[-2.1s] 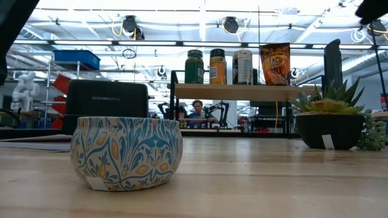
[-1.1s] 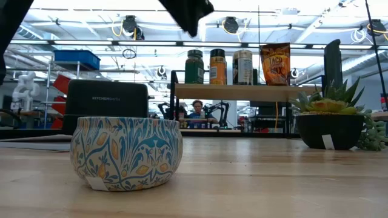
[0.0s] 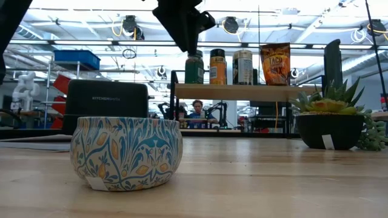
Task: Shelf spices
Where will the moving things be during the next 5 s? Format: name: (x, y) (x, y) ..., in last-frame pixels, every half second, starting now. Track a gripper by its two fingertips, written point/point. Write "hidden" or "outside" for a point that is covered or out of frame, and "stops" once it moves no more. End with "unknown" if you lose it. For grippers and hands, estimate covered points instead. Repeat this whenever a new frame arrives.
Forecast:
red spice tin: hidden hidden (372, 11) (322, 5) (280, 0) hidden (271, 6) (266, 19) (266, 33) (265, 41) (265, 47)
robot's left gripper: (193, 55)/(185, 51) (188, 53)/(181, 51) (181, 53)/(173, 51) (175, 68)/(168, 66) (183, 67)/(176, 65) (186, 70)/(180, 69) (186, 73)/(180, 72) (186, 66)/(181, 66) stops
robot's right gripper: outside outside outside outside outside outside (275, 1)/(276, 2) (268, 16)/(269, 18) (267, 31)/(266, 33) (265, 34)/(264, 37) (264, 41)/(262, 44)

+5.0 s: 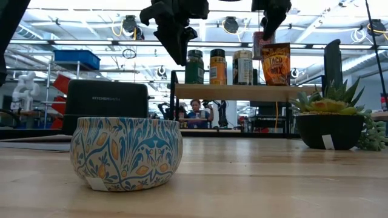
red spice tin: (264, 46) (269, 61) (269, 65) (269, 69) (269, 71) stops
robot's right gripper: (264, 39)/(262, 43) (271, 53)/(268, 57) (269, 61)/(266, 64) (271, 65)/(268, 69) (270, 65)/(268, 69) (270, 64)/(268, 69) (270, 64)/(269, 69) (270, 64)/(269, 69) (271, 63)/(270, 70) (271, 55)/(269, 61) (267, 48)/(266, 52)

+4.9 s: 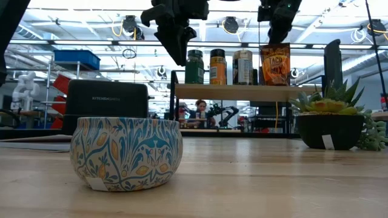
robot's left gripper: (184, 65)/(180, 65) (186, 54)/(182, 53) (170, 2)/outside outside outside outside (119, 9)/(114, 3) (125, 21)/(121, 16) (128, 29)/(124, 24) (127, 37)/(124, 33) (127, 34)/(124, 30)
robot's right gripper: (268, 49)/(267, 54) (262, 36)/(262, 40) outside/(262, 2) outside outside outside outside outside/(308, 16) (308, 26)/(298, 39) (300, 47)/(293, 54) (296, 58)/(290, 64)

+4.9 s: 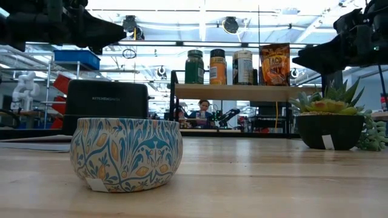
robot's right gripper: (297, 54)/(291, 60) (293, 53)/(288, 56) (298, 37)/(291, 43) (305, 36)/(298, 42) (305, 50)/(297, 55) (310, 53)/(298, 60) (315, 49)/(300, 57) stops

